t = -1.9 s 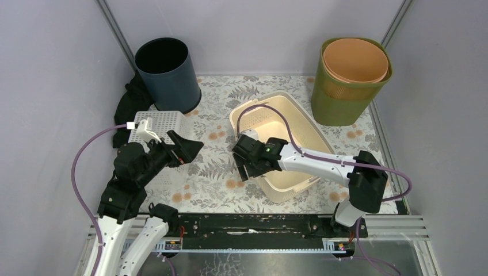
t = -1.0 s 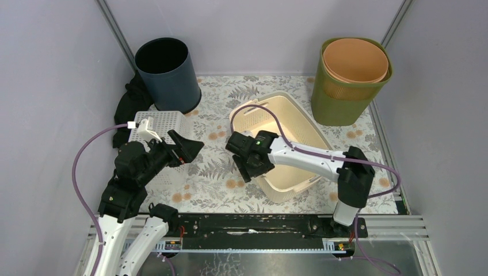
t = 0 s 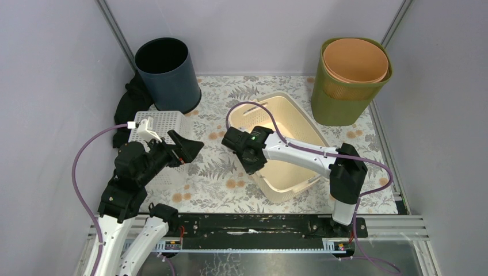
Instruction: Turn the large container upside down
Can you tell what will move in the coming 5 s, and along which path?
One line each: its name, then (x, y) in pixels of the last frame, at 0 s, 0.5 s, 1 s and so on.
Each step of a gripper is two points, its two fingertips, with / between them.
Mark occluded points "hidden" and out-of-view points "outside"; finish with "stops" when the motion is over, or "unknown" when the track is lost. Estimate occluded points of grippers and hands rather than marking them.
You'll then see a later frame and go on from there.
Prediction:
large cream perforated basket: (281, 147) (278, 148) (272, 147) (256, 145) (247, 146) (241, 148) stops
robot's right gripper: (252, 172)/(254, 171) (251, 170)/(253, 169) (244, 163)/(247, 162) (232, 156)/(235, 156) (223, 158)/(225, 158) (225, 150)/(227, 150) (234, 139)/(234, 140) (235, 136)/(238, 143) (240, 137)/(245, 144) (238, 142)/(243, 147) (238, 147)/(242, 151)

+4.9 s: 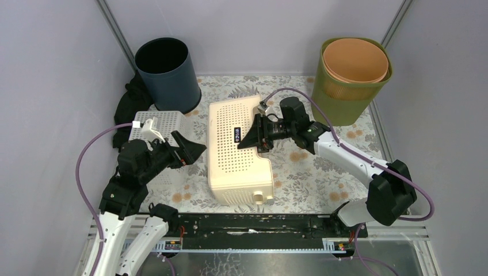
large cream perforated basket: (240, 150) (240, 150) (239, 149) (226, 137) (213, 122) (215, 126) (217, 129) (220, 131) (225, 132) (229, 132) (231, 133)
robot's left gripper: (189, 149)/(206, 146) (190, 149)/(207, 146) (190, 149)/(207, 146) (186, 137)/(203, 135) (184, 136)/(201, 134) (182, 135)/(199, 133) (183, 135)/(200, 133) (183, 137)/(200, 134) (184, 138)/(202, 136) stops
robot's right gripper: (238, 147)/(242, 151) (239, 148)/(240, 150) (236, 145)/(237, 146) (228, 125)/(228, 127) (217, 110)/(217, 111) (212, 106)/(211, 107) (221, 127)/(220, 128) (229, 131)/(228, 134) (238, 134)/(235, 139) (245, 137)/(243, 141) (247, 138)/(246, 142)

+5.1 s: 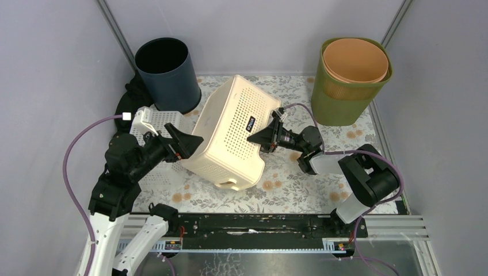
large cream perforated basket: (231, 133) (232, 133) (233, 134) (234, 134) (234, 134) (234, 132) (234, 132) (237, 134) (239, 136) stops
robot's right gripper: (247, 139)/(246, 143) (249, 140)/(248, 145) (252, 147)/(252, 153) (255, 148)/(256, 154) (258, 148)/(258, 152) (260, 148)/(260, 150) (262, 149)/(262, 150) (266, 151)/(266, 152) (270, 154)/(270, 154) (272, 156)/(272, 157) (273, 158)/(273, 158)

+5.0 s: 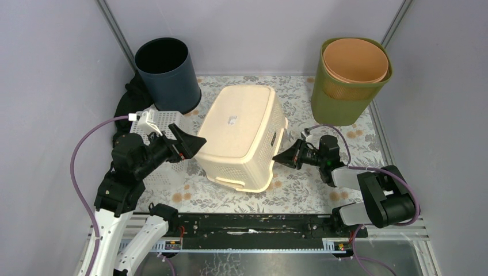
robot's left gripper: (189, 142)/(206, 138) (190, 142)/(206, 139) (190, 142)/(207, 139) (190, 142)/(207, 139) (191, 143)/(208, 139) (193, 144)/(209, 141) (194, 145)/(210, 141) (195, 146)/(211, 142) (200, 157)/(216, 152) (204, 161)/(218, 155) (208, 157)/(223, 151)
robot's right gripper: (273, 158)/(273, 158) (274, 158)/(274, 158) (275, 161)/(275, 161) (276, 164)/(276, 164) (277, 166)/(277, 166) (278, 167)/(278, 168) (278, 168)/(278, 170) (277, 167)/(278, 171) (277, 165)/(277, 169) (277, 164)/(277, 169) (276, 160)/(277, 167)

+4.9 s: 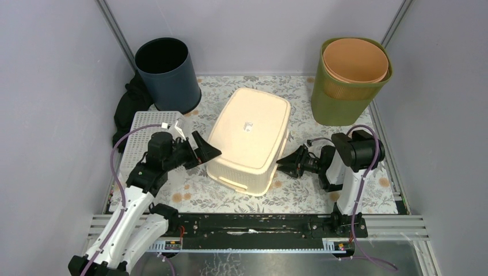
large cream perforated basket: (249, 141) (253, 133) (259, 123) (262, 109) (260, 97) (252, 90) (240, 84) (232, 79) stops
robot's left gripper: (207, 158)/(222, 152) (212, 152)/(226, 145) (217, 136)/(232, 128) (220, 116)/(235, 107) (224, 105)/(239, 97) (214, 103)/(230, 94) (208, 125)/(223, 117) (203, 135)/(219, 127) stops
robot's right gripper: (276, 161)/(277, 167) (277, 160)/(278, 164) (277, 156)/(277, 159) (269, 146)/(270, 148) (258, 132)/(260, 134) (251, 126)/(253, 129) (238, 119)/(241, 123) (229, 116)/(232, 121) (237, 123)/(244, 130) (250, 110)/(261, 112) (297, 67)/(313, 72)

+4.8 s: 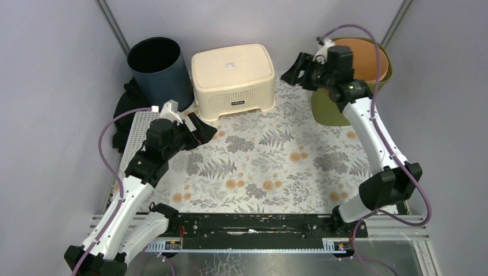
olive green bin: (349, 82) (349, 82) (349, 82) (349, 82) (352, 83) (353, 88) (338, 90) (320, 86) (320, 83) (325, 81) (329, 79)
orange bin: (352, 72) (352, 72) (352, 72) (352, 73) (355, 75) (356, 80) (340, 82) (319, 80) (319, 77) (327, 74) (332, 70)
robot's right gripper: (281, 77)/(295, 81) (316, 58)/(334, 63) (317, 61)/(335, 65) (317, 65)/(334, 70) (320, 66)/(331, 69) (320, 75)/(328, 77) (311, 80)/(319, 81) (290, 100)/(298, 100) (283, 106)/(292, 105) (283, 87)/(304, 85) (307, 59)/(328, 59)

